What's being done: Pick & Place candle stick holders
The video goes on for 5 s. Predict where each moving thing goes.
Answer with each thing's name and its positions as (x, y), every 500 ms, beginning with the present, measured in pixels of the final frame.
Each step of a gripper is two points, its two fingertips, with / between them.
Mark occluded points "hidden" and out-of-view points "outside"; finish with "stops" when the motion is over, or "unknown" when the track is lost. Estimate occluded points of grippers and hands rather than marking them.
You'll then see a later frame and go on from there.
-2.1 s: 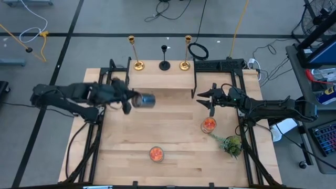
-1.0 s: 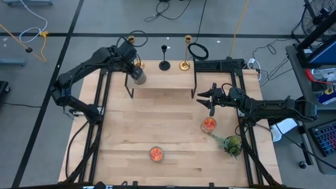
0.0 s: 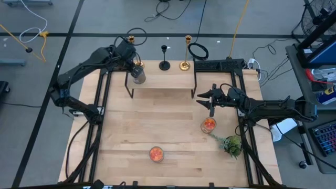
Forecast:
orange glass jar candle: (156, 154) (156, 154) (156, 154) (156, 155) (156, 155) (156, 155) (156, 155) (155, 153) (157, 129) (159, 101) (162, 78)
robot's left gripper: (132, 65)/(133, 66) (134, 67)/(135, 68) (145, 107)/(145, 108) (155, 144)/(155, 145) (157, 142)/(157, 147) (156, 144)/(156, 149) (156, 146)/(156, 151) (156, 144)/(156, 147) (162, 136)/(162, 136) (166, 97)/(167, 97) (158, 68)/(159, 69)
robot's right gripper: (197, 99)/(197, 95) (197, 99)/(197, 95) (196, 103)/(197, 98) (196, 105)/(196, 101) stops

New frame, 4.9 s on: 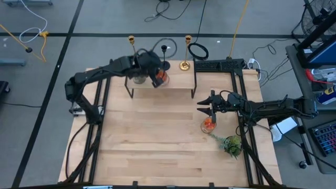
orange glass jar candle: (208, 125) (208, 125) (208, 125) (208, 125) (208, 125) (208, 125) (208, 125) (208, 125) (204, 123) (196, 119) (189, 115)
robot's left gripper: (158, 70)/(158, 70) (158, 69)/(158, 69) (157, 67)/(158, 68) (161, 63)/(163, 65) (160, 73)/(160, 73) (153, 97)/(153, 98) (151, 109)/(151, 109) (153, 113)/(153, 114) stops
robot's right gripper: (197, 107)/(197, 103) (197, 107)/(197, 103) (197, 107)/(197, 102) (197, 107)/(197, 102) (197, 108)/(197, 103) (198, 114)/(198, 109) (206, 118)/(206, 113) (208, 118)/(209, 114) (210, 119)/(210, 116) (208, 117)/(208, 117) (192, 113)/(192, 113)

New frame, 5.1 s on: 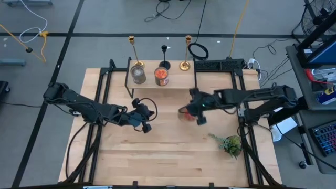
orange glass jar candle: (187, 114) (187, 102) (186, 90) (186, 80) stops
robot's left gripper: (154, 112)/(155, 113) (154, 113)/(155, 113) (155, 113)/(155, 113) (155, 113)/(155, 113) (155, 113)/(155, 113) (153, 110)/(153, 111) (135, 98)/(135, 98) (126, 94)/(126, 95) (129, 106)/(129, 107) (131, 109)/(131, 110) (132, 105)/(132, 106)
robot's right gripper: (186, 107)/(186, 107) (183, 75)/(183, 75) (186, 71)/(186, 71) (186, 71)/(186, 69) (186, 69)/(187, 66) (191, 77)/(192, 75) (201, 98)/(201, 97) (212, 102)/(212, 101) (212, 110)/(212, 108) (216, 112)/(216, 111) (212, 114)/(212, 113)

